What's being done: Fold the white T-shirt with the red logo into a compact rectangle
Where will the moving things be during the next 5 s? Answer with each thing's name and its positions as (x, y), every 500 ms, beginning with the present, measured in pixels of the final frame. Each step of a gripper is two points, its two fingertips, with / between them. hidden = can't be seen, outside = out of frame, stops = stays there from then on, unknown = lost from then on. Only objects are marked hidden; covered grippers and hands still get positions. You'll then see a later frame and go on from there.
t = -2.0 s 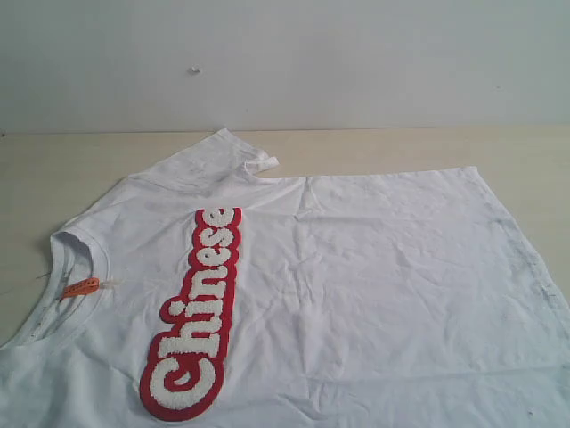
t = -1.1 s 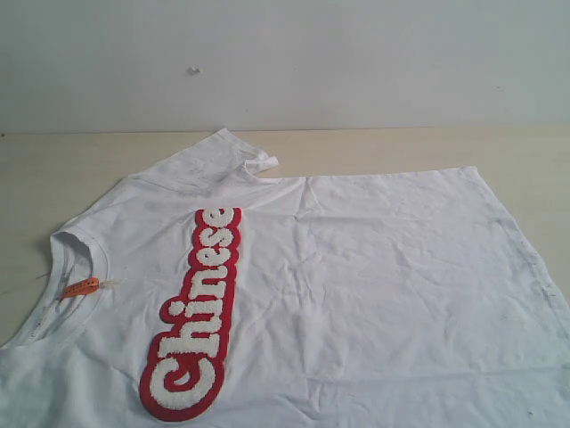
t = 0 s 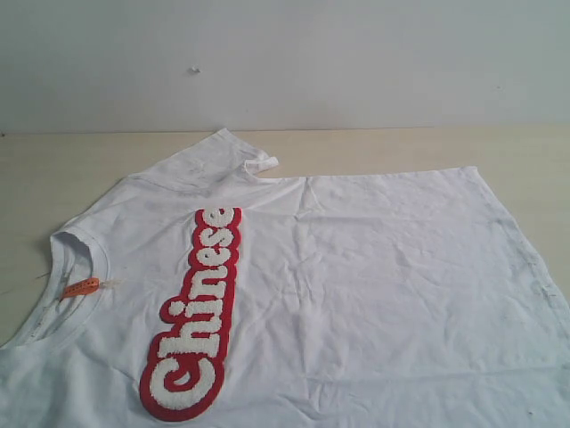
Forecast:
robot's left gripper: outside (51, 90)/(52, 91) (127, 213)/(127, 215) (109, 194)/(108, 258) (104, 203)/(96, 271) (70, 224)/(55, 285) (66, 235)/(48, 295) (70, 237)/(53, 298) stops
robot's right gripper: outside outside (496, 104)/(513, 97) (501, 206)/(528, 169) (506, 222)/(520, 180) (523, 261)/(503, 212) (529, 275)/(512, 230) (528, 263)/(517, 217) (528, 270)/(514, 200) (541, 289)/(518, 217) (541, 308)/(513, 242)

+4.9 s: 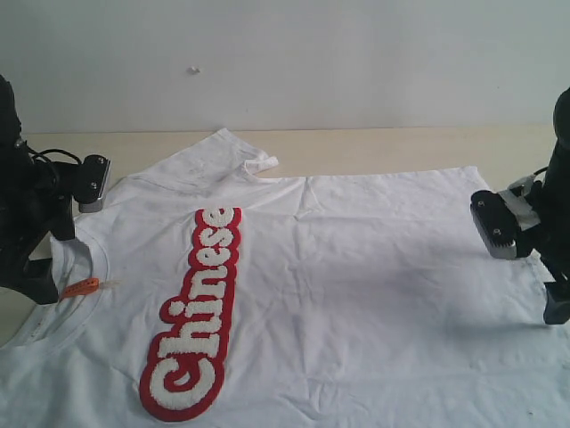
robot's left gripper: (69, 240)/(52, 300) (69, 240)/(52, 300) (68, 240)/(51, 301) (68, 242)/(50, 303) (75, 241)/(55, 302) (73, 261)/(46, 324) (73, 251)/(45, 315) (63, 280)/(35, 344) (65, 266)/(39, 331) (70, 270)/(45, 334) (69, 270)/(43, 334)
robot's right gripper: (549, 325)/(517, 259) (551, 307)/(527, 242) (540, 298)/(518, 234) (539, 309)/(518, 247) stops

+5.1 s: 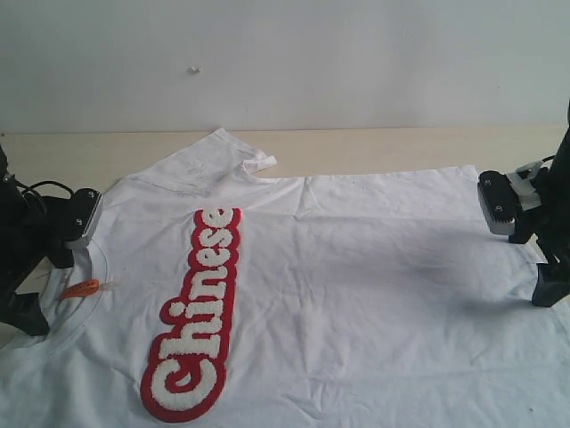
white T-shirt with red logo: (294, 301) (293, 301) (293, 301) (290, 303) (288, 303) (288, 303) (280, 299) (262, 288) (226, 228) (240, 170) (254, 144)
robot's left gripper: (68, 270)/(43, 334) (66, 270)/(39, 334) (66, 270)/(39, 334) (58, 286)/(47, 312) (54, 294)/(51, 301) (54, 295)/(51, 302) (56, 286)/(54, 293) (40, 218)/(39, 226) outside outside outside
robot's right gripper: (536, 306)/(515, 245) (520, 303)/(506, 242) (521, 301)/(504, 246) (522, 283)/(521, 280) (523, 284)/(522, 282) (522, 284)/(522, 282) (524, 282)/(523, 279) (524, 219)/(523, 216) (554, 118)/(555, 115) outside outside

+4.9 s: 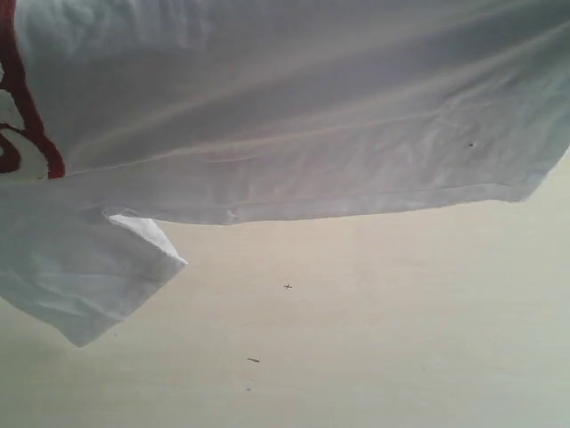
white T-shirt with red logo: (251, 125) (265, 223) (232, 266) (229, 266) (248, 218) (252, 210) (271, 197) (265, 231) (253, 278) (243, 311) (246, 293)
robot's left gripper: outside outside outside (24, 154)/(28, 161) (47, 164)/(50, 170) (20, 143)/(23, 149) outside outside outside outside (7, 226)/(11, 231)
robot's right gripper: outside outside (551, 181)/(553, 179) (488, 169)/(490, 168) (472, 162)/(474, 161) (487, 150)/(489, 148) (531, 103)/(534, 101) outside (537, 209)/(540, 208) (478, 221)/(480, 220) (473, 196)/(475, 194)

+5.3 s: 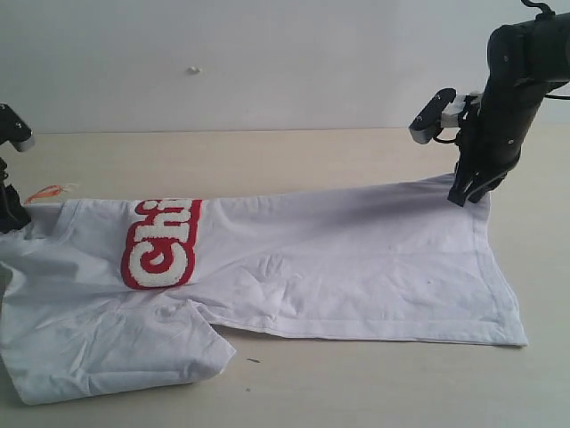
white T-shirt with red logo: (248, 282) (246, 277) (243, 271) (247, 254) (238, 249) (244, 252) (254, 253) (266, 244) (275, 239) (272, 241) (263, 243)
robot's left gripper: (12, 207)/(27, 226) (10, 186)/(43, 197) (2, 174)/(34, 168) (24, 207)/(43, 194) (9, 161)/(25, 133) (4, 130)/(13, 96) (90, 172)/(107, 175) (83, 201)/(108, 215) stops
robot's right gripper: (469, 199)/(478, 188) (460, 195)/(485, 165) (460, 195)/(485, 165) (460, 197)/(485, 167) (460, 197)/(485, 168) (462, 205)/(486, 176) (463, 199)/(490, 171) (446, 165)/(478, 151) (456, 149)/(489, 156) (444, 93)/(474, 107) (468, 91)/(498, 108)

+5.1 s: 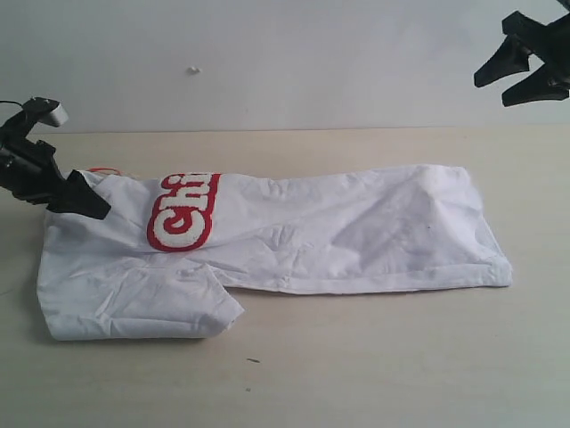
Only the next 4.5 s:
white T-shirt with red logo: (261, 243) (261, 243) (261, 243) (261, 243) (258, 237) (256, 235) (256, 235) (256, 235) (262, 229) (268, 227)
robot's left gripper: (82, 202)/(108, 215) (80, 188)/(99, 197) (103, 233)/(103, 234) (98, 239)/(98, 239) (99, 184)/(99, 184) (153, 228)/(164, 237) (174, 277)/(199, 318) (169, 296)/(195, 330) (167, 256)/(171, 261) (187, 175)/(190, 181)
robot's right gripper: (473, 80)/(502, 101) (497, 102)/(506, 106) (454, 182)/(455, 182) (437, 210)/(437, 210) (422, 167)/(422, 167) (421, 159)/(423, 158) (411, 157)/(413, 157) stops

